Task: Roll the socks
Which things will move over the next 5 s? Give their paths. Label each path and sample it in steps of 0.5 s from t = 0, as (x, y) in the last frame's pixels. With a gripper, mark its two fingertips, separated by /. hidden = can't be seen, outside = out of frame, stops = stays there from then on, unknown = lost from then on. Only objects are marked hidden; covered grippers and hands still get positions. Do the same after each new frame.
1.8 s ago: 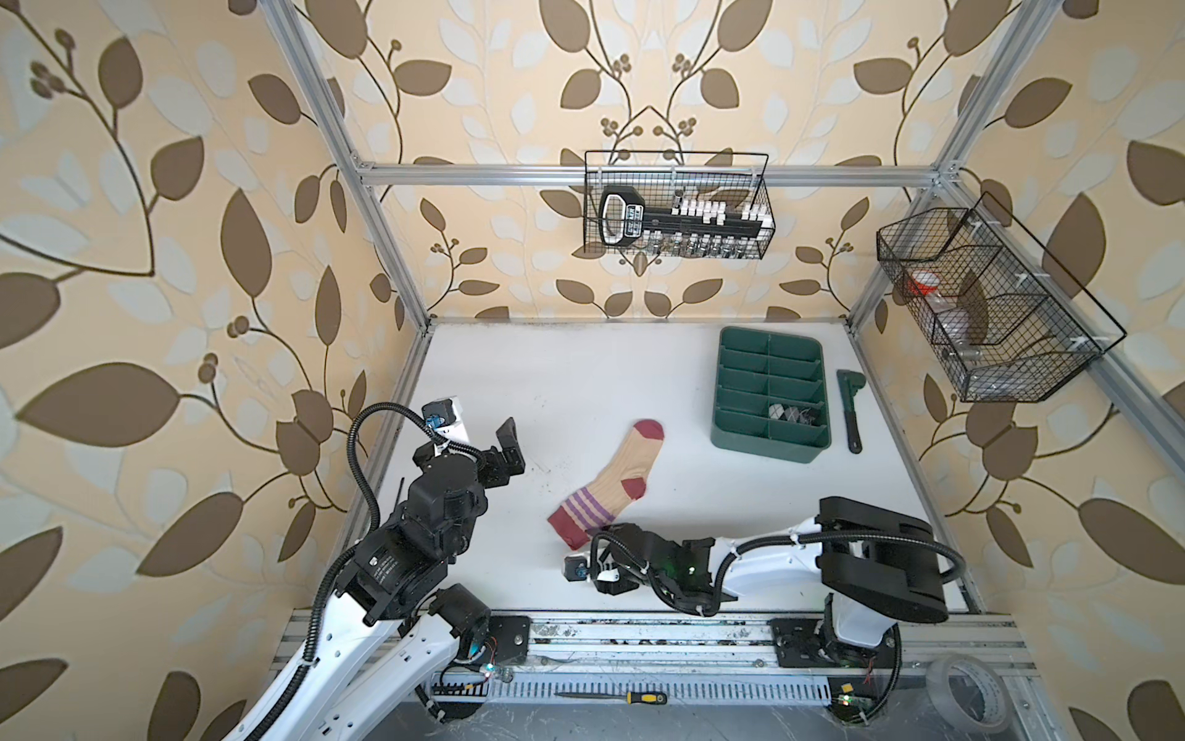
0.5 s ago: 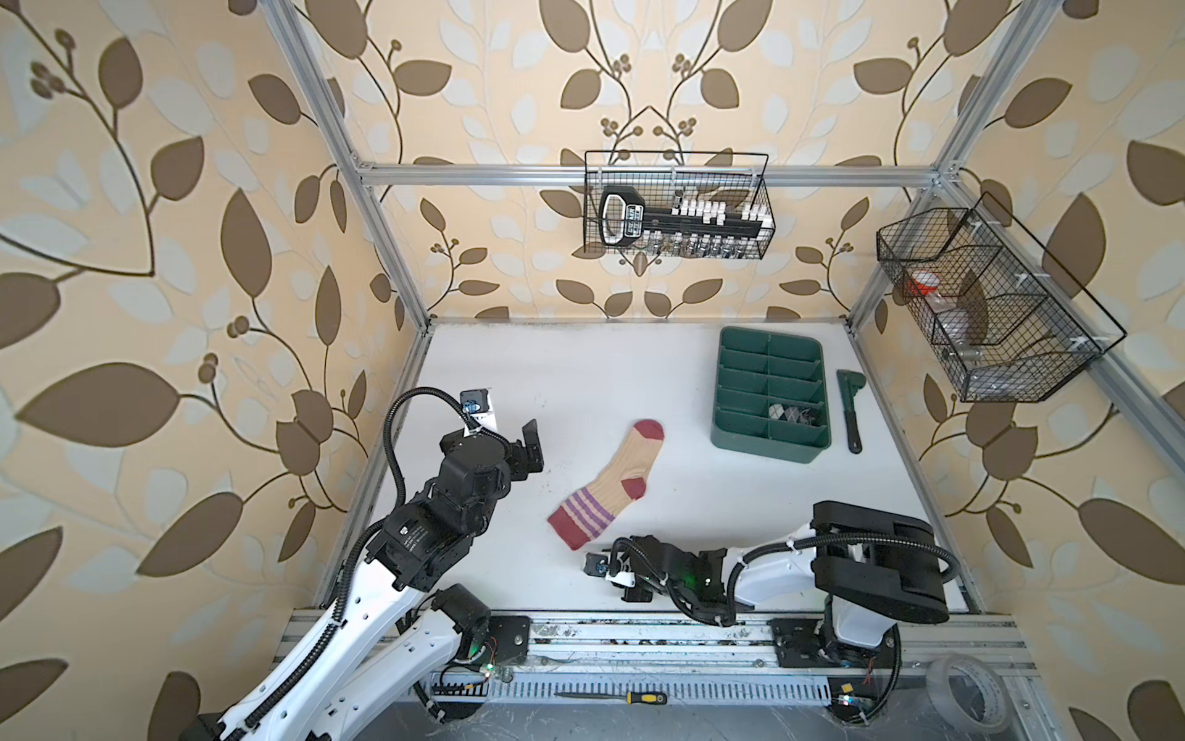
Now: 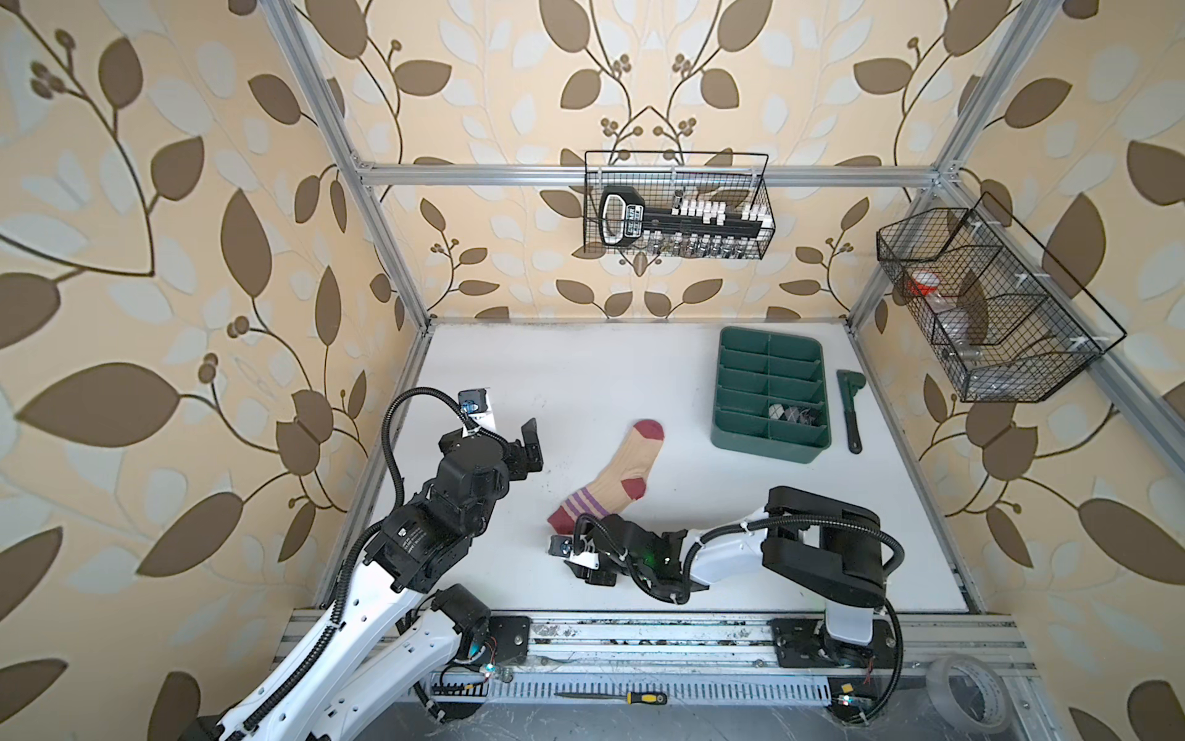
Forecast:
beige sock with maroon toe and striped cuff: (611, 485) (613, 487) (629, 495) (632, 499) (631, 500) (631, 500) (632, 499) (633, 497) (636, 492) (640, 486) (643, 482)
robot's left gripper: (477, 426)/(533, 422) (475, 426)/(532, 423) (490, 425)/(546, 432) (564, 456)/(587, 509) (565, 441)/(592, 494) (568, 455)/(593, 508) (571, 466)/(591, 521) (572, 466)/(591, 522) (575, 475)/(584, 533) (603, 526)/(593, 577) (624, 527)/(621, 571)
robot's right gripper: (567, 558)/(572, 533) (567, 549)/(569, 539) (610, 566)/(611, 563) (622, 579)/(620, 559) (648, 558)/(645, 529) (649, 576)/(642, 545) (626, 578)/(623, 555) (621, 571)/(621, 570) (648, 546)/(648, 545) (652, 544)/(652, 543) (653, 530)/(653, 530)

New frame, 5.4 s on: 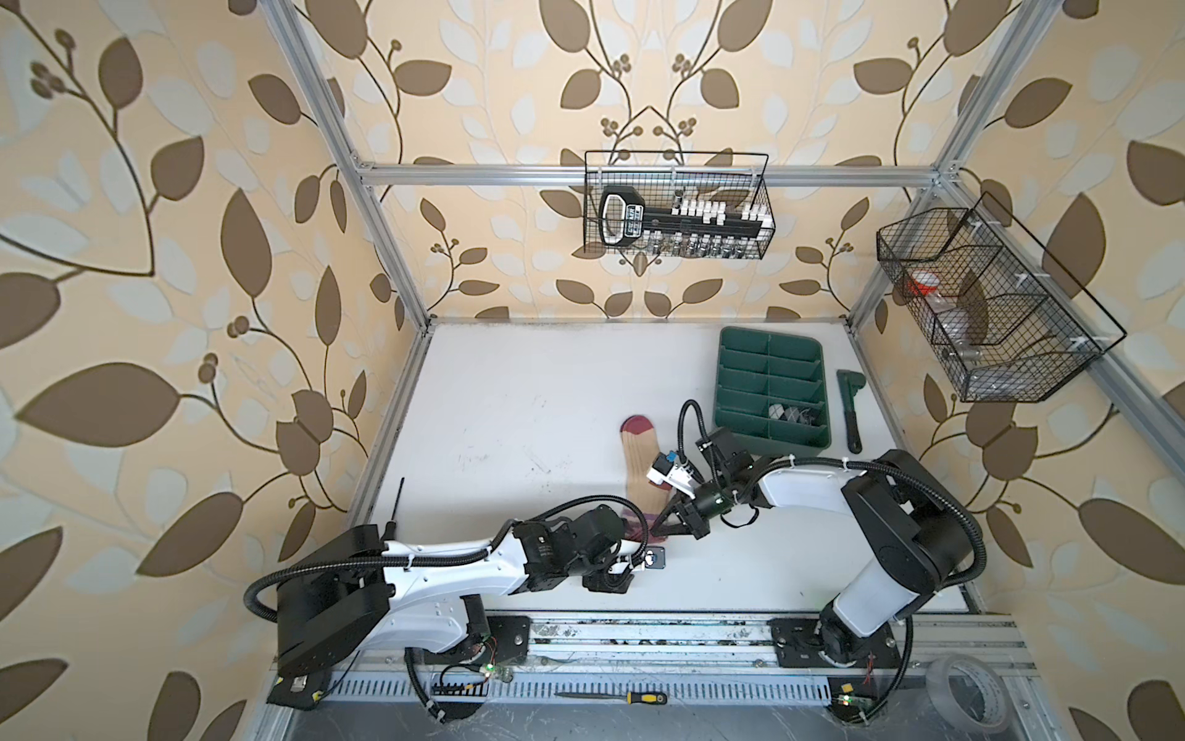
beige sock with maroon toe and striped cuff: (643, 482) (643, 480) (644, 482) (646, 485) (652, 496) (657, 502) (656, 501) (655, 500) (653, 498) (648, 496) (643, 495)
robot's left gripper: (630, 532)/(630, 573) (631, 527)/(633, 554) (630, 540)/(630, 543) (642, 545)/(642, 547) (662, 574)/(662, 576) (668, 571)/(669, 572) (668, 572)/(669, 574) (665, 571)/(666, 573) (654, 534)/(664, 554) (593, 443)/(610, 475) (627, 539)/(617, 579)
robot's right gripper: (652, 531)/(652, 531) (652, 533)/(652, 532) (652, 532)/(653, 530) (676, 491)/(687, 468) (775, 444)/(806, 425) (715, 557)/(712, 527) (696, 575)/(681, 552) (683, 562)/(681, 560) stops

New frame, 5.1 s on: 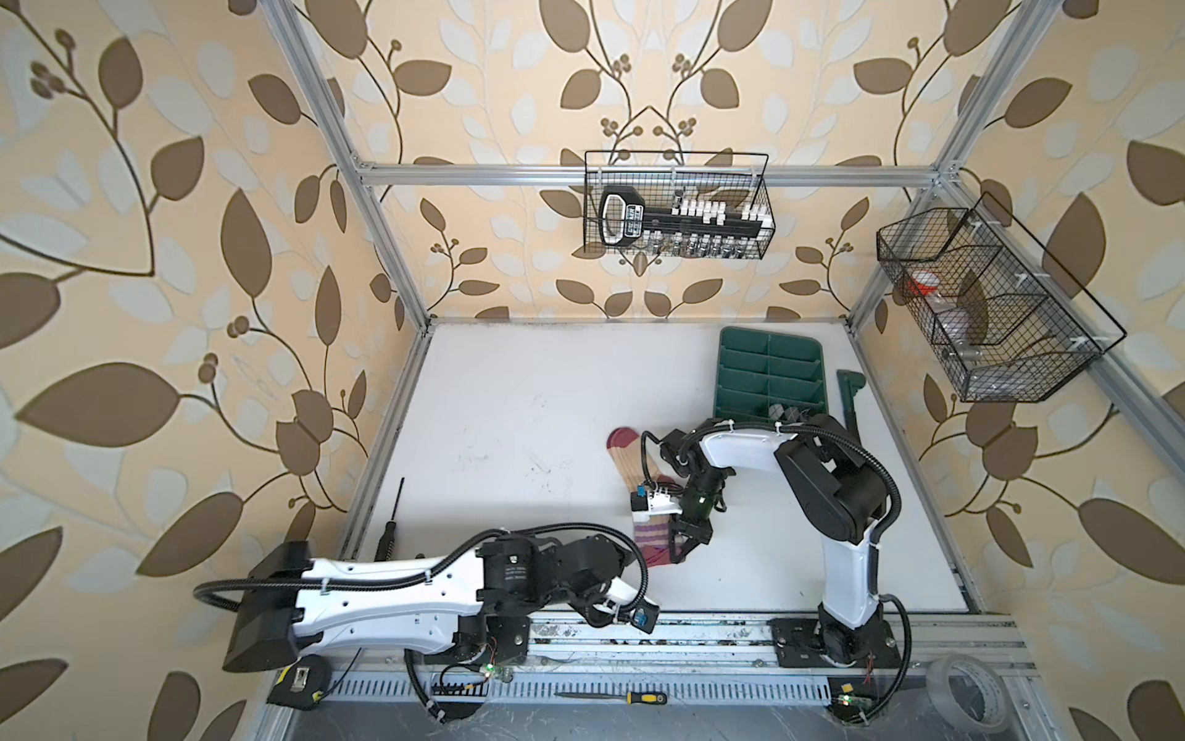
robot's left gripper: (633, 554)/(619, 591) (653, 565)/(645, 592) (662, 554)/(661, 572) (667, 551)/(667, 556) (669, 548)/(669, 552) (666, 549)/(667, 553) (669, 562)/(670, 564) (669, 560)/(670, 562) (668, 561)/(670, 562) (665, 531)/(673, 541) (601, 422)/(618, 453)
robot's right gripper: (674, 561)/(674, 560) (674, 561)/(674, 561) (675, 561)/(675, 560) (678, 556)/(678, 555) (684, 535)/(684, 507) (767, 428)/(798, 401) (729, 526)/(735, 487) (702, 579)/(688, 550) (681, 560)/(675, 546) (676, 559)/(675, 557) (661, 566)/(661, 564)

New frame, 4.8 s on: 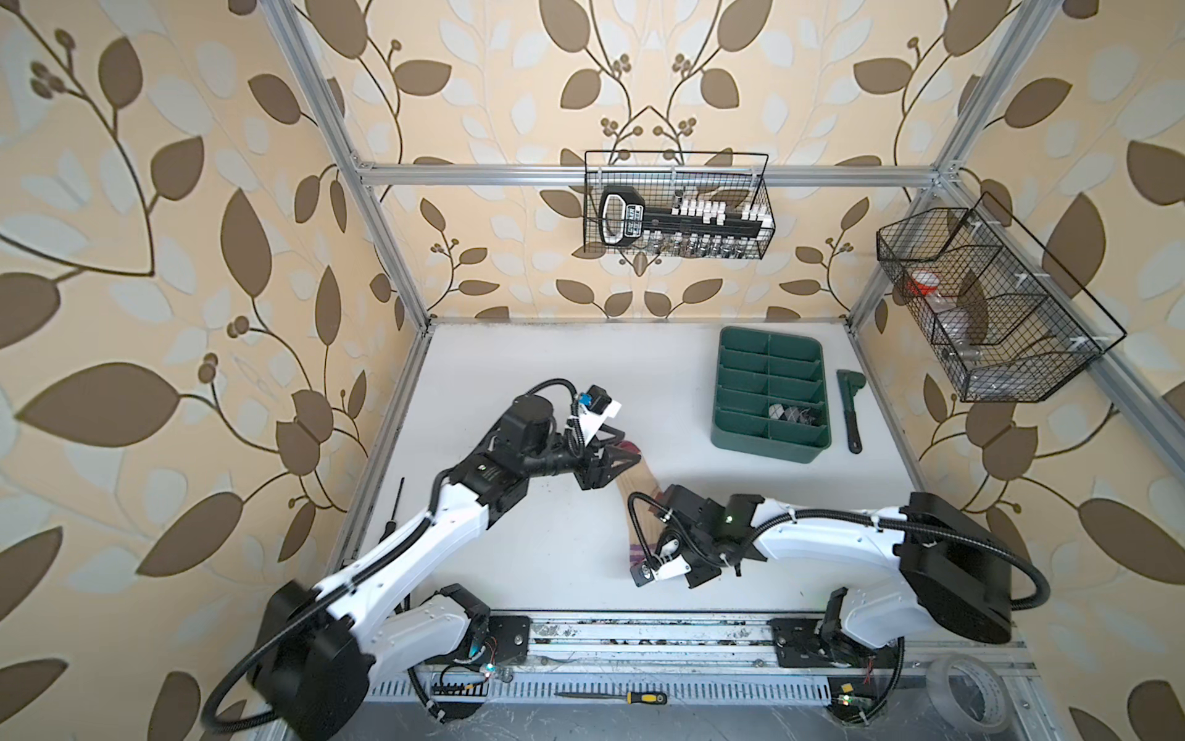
robot's left gripper: (626, 438)/(640, 459) (598, 472)/(604, 514) (634, 549)/(625, 583) (643, 552)/(645, 585) (648, 562)/(652, 584) (649, 558)/(651, 569) (653, 559)/(654, 561) (661, 567)/(661, 569) stops
robot's right gripper: (670, 566)/(669, 563) (657, 568)/(657, 566) (660, 564)/(660, 563) (660, 564)/(660, 562) (661, 561)/(661, 560) (662, 558)/(662, 557) (663, 559)/(663, 544) (686, 478)/(703, 438) (755, 411)/(804, 383) (736, 476)/(769, 433) (697, 550)/(700, 518)

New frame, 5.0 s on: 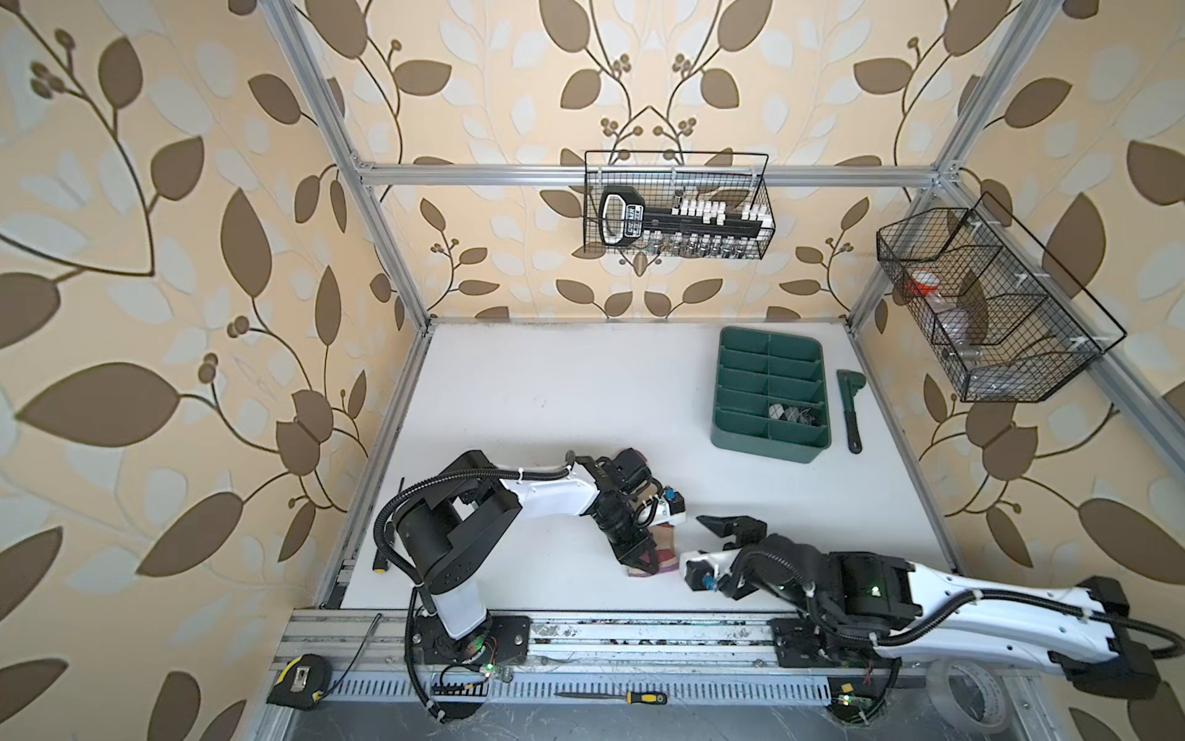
robot's left gripper: (655, 570)/(655, 571) (656, 572)/(656, 573) (656, 573)/(656, 574) (656, 574)/(656, 575) (639, 494)/(651, 516) (568, 394)/(608, 440) (598, 500)/(605, 555) (618, 534)/(609, 580) (629, 534)/(626, 571) (630, 551)/(629, 558) (633, 550)/(633, 553)
robot's right gripper: (697, 550)/(700, 518) (669, 578)/(666, 551) (668, 575)/(666, 553) (666, 564)/(665, 560) (660, 562)/(660, 559) (663, 557)/(662, 554) (656, 554)/(656, 552) (656, 553)/(656, 551) (656, 552)/(656, 550) (656, 552)/(656, 550) (667, 563)/(670, 528)

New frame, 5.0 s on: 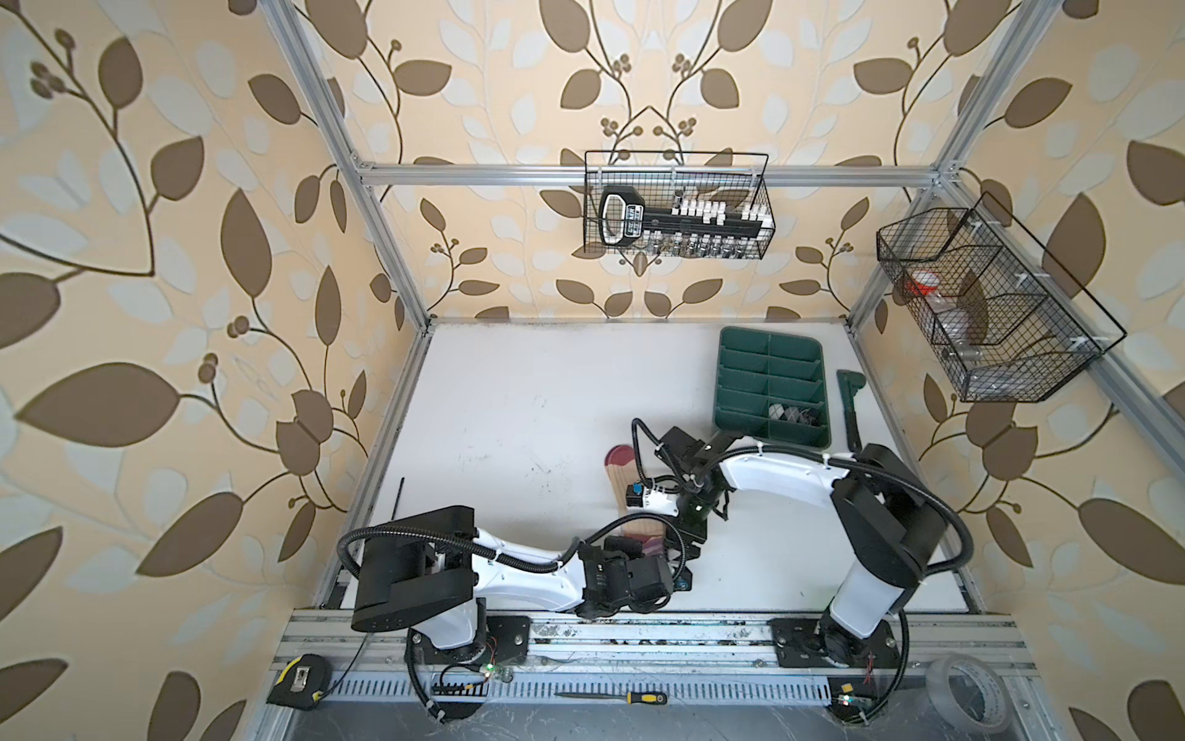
robot's left gripper: (633, 550)/(633, 553) (651, 558)/(651, 562) (660, 553)/(662, 556) (660, 549)/(661, 551) (663, 550)/(664, 551) (663, 550)/(664, 552) (662, 550)/(664, 552) (650, 542)/(658, 550) (632, 502)/(654, 526) (587, 450)/(607, 496) (610, 503)/(610, 553)
robot's right gripper: (667, 563)/(670, 528) (732, 433)/(778, 398) (751, 437)/(800, 400) (720, 551)/(712, 501) (698, 557)/(685, 521) (680, 543)/(673, 517) (675, 536)/(674, 532) (667, 539)/(666, 535) (663, 544)/(662, 540) (651, 548)/(650, 543) (637, 544)/(637, 540)

